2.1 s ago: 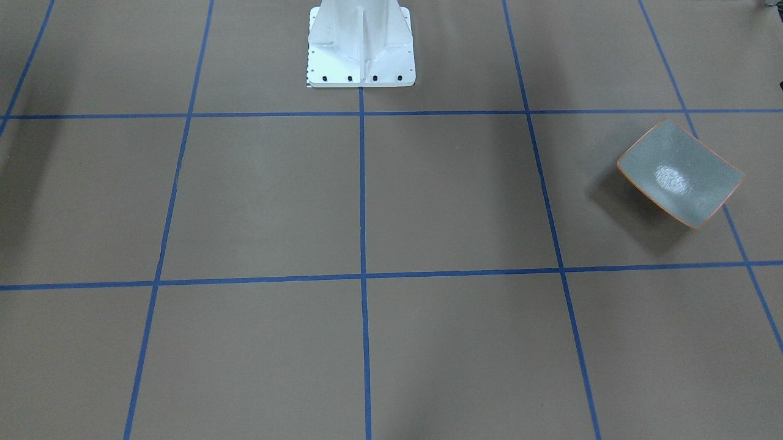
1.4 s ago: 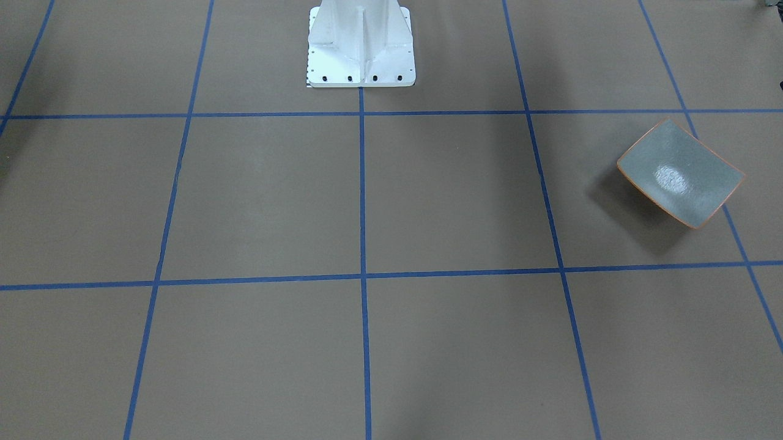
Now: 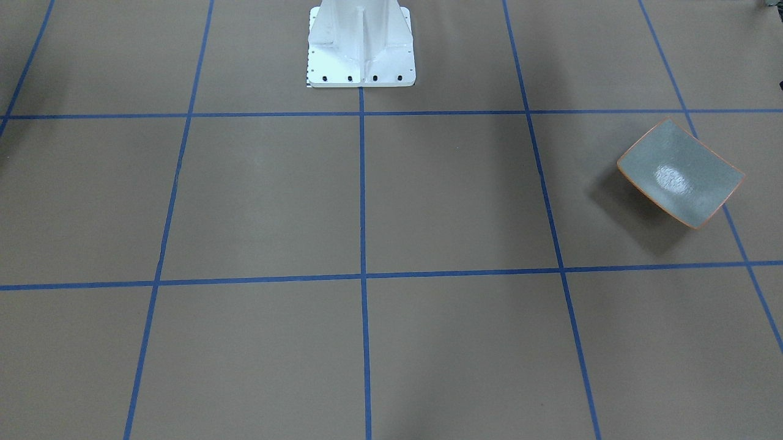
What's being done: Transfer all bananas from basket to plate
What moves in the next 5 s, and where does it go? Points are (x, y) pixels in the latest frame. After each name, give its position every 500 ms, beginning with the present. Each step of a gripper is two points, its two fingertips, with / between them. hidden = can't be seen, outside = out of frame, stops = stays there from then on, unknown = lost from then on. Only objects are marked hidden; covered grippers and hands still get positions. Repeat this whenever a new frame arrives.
yellow banana: hidden hidden hidden hidden hidden (5, 178) (89, 170) (224, 157) (325, 144) (369, 129) (413, 114)
robot's left gripper: outside outside outside outside outside outside (769, 141)/(718, 112) (640, 134)/(600, 97) (538, 114)/(502, 71) (473, 88)/(442, 40) (447, 75)/(418, 25)
robot's right gripper: outside outside outside outside outside outside (81, 208)/(61, 211) (246, 171)/(227, 177) (353, 135)/(333, 144) (397, 122)/(377, 131) (426, 106)/(405, 116)

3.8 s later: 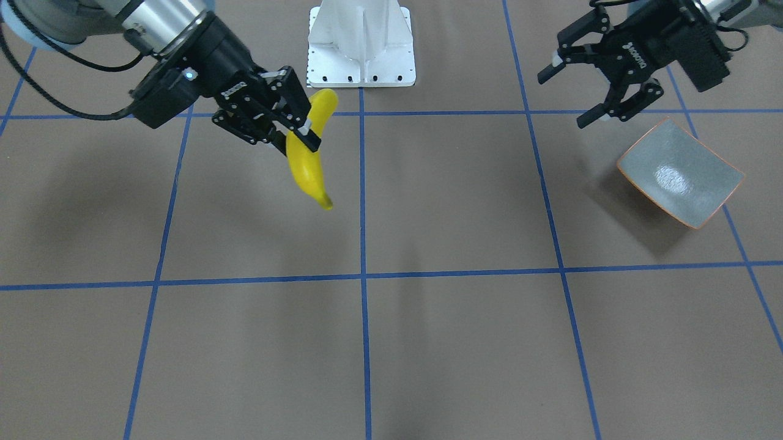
yellow banana: (308, 149) (353, 134) (397, 119) (424, 107) (430, 98) (436, 89) (528, 105) (627, 124) (667, 142) (675, 159) (683, 177)
robot's left gripper: (572, 122)/(535, 82) (488, 96)/(456, 50) (454, 79)/(425, 30) (443, 72)/(415, 22) (431, 66)/(415, 38) (431, 62)/(419, 43) (508, 85)/(496, 71) (612, 105)/(599, 96) (666, 130)/(651, 125) (691, 151)/(676, 146) (718, 160)/(687, 151)
robot's right gripper: (322, 146)/(302, 154) (388, 125)/(368, 134) (415, 113)/(394, 123) (438, 98)/(417, 108) (440, 84)/(419, 96) (438, 66)/(394, 97) (330, 141)/(286, 160) (211, 183)/(165, 195) (85, 189)/(35, 203) (1, 186)/outside outside

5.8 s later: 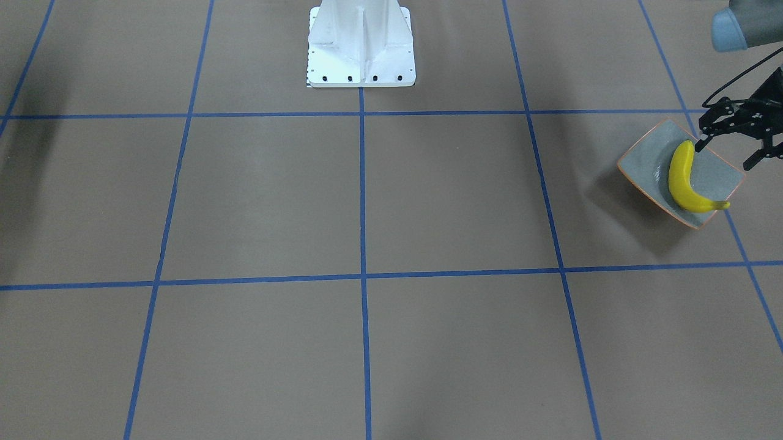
yellow banana: (688, 181) (677, 173) (674, 171) (675, 172) stops
robot's left gripper: (745, 168)/(699, 151) (745, 171)/(699, 153) (745, 172)/(698, 153) (744, 169)/(697, 150) (742, 169)/(695, 149) (741, 170)/(693, 148) (738, 171)/(691, 149) (738, 172)/(690, 150) (736, 173)/(689, 150) (733, 173)/(686, 151) (729, 174)/(683, 152)

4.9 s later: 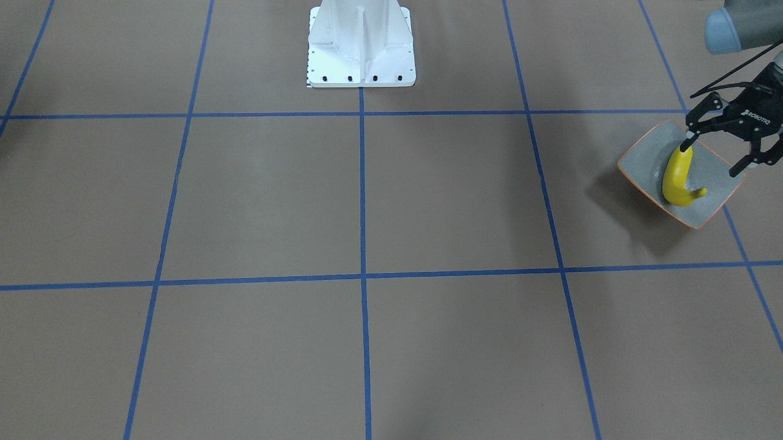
bright yellow banana: hidden hidden hidden hidden (248, 199) (312, 159) (361, 130) (378, 122) (388, 114) (394, 107) (416, 115)
robot's left gripper: (729, 174)/(683, 151) (721, 183)/(674, 160) (670, 187)/(626, 162) (558, 164)/(518, 133) (482, 132)/(445, 93) (448, 108)/(413, 65) (435, 96)/(401, 51) (430, 90)/(398, 44) (429, 87)/(397, 40) (408, 72)/(395, 53) (402, 66)/(390, 47)
robot's right gripper: outside outside outside (115, 299)/(97, 299) (268, 209)/(249, 216) (343, 159)/(324, 170) (381, 141)/(363, 151) (397, 135)/(379, 142) (412, 120)/(393, 128) (413, 119)/(394, 127) (415, 115)/(385, 129)

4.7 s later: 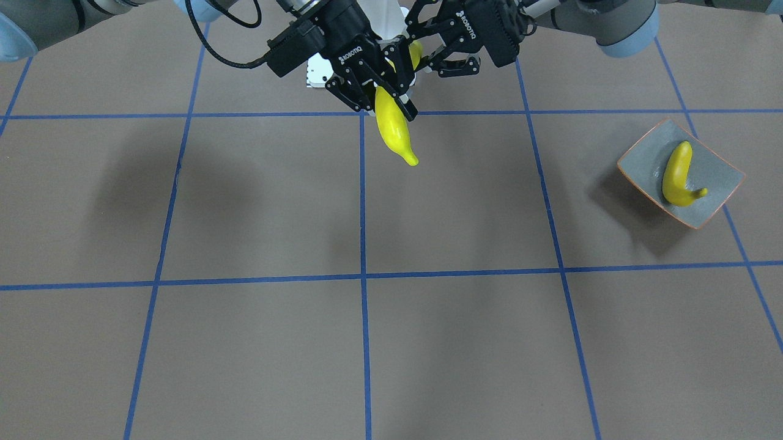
bright yellow banana: (396, 105) (426, 120) (456, 134) (530, 144) (621, 151) (691, 158) (676, 158) (669, 158) stops
robot's left gripper: (404, 68)/(391, 49) (404, 68)/(391, 49) (444, 95)/(431, 80) (547, 129)/(533, 118) (646, 132)/(630, 123) (703, 140)/(686, 132) (697, 143)/(681, 134) (686, 143)/(672, 133) (702, 150)/(668, 127) (717, 161)/(677, 136) (718, 167)/(675, 141)
robot's right gripper: (413, 120)/(393, 128) (416, 103)/(375, 124) (357, 130)/(311, 149) (243, 185)/(194, 196) (130, 213)/(72, 221) (33, 217)/outside (18, 222)/outside (14, 223)/outside (13, 221)/outside outside outside

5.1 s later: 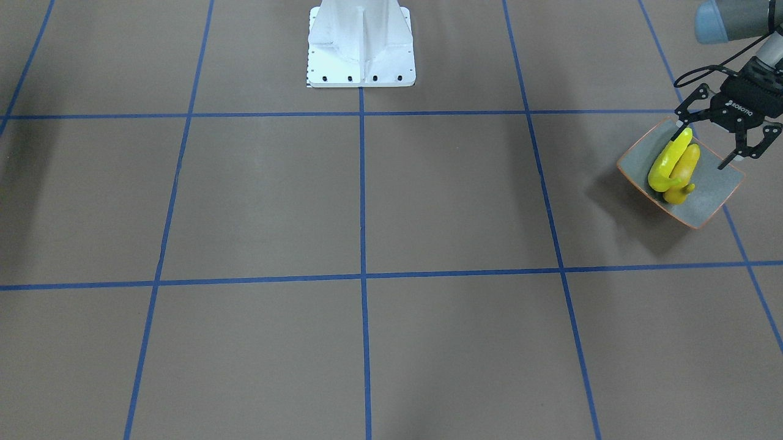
robot's left gripper: (718, 167)/(675, 141) (717, 169)/(674, 143) (717, 169)/(673, 143) (716, 170)/(672, 143) (715, 171)/(671, 144) (718, 174)/(673, 147) (720, 175)/(675, 149) (720, 177)/(676, 151) (717, 181)/(672, 155) (701, 192)/(653, 168) (620, 192)/(578, 167)
robot's right gripper: outside outside outside outside outside outside outside outside outside outside (8, 249)/outside

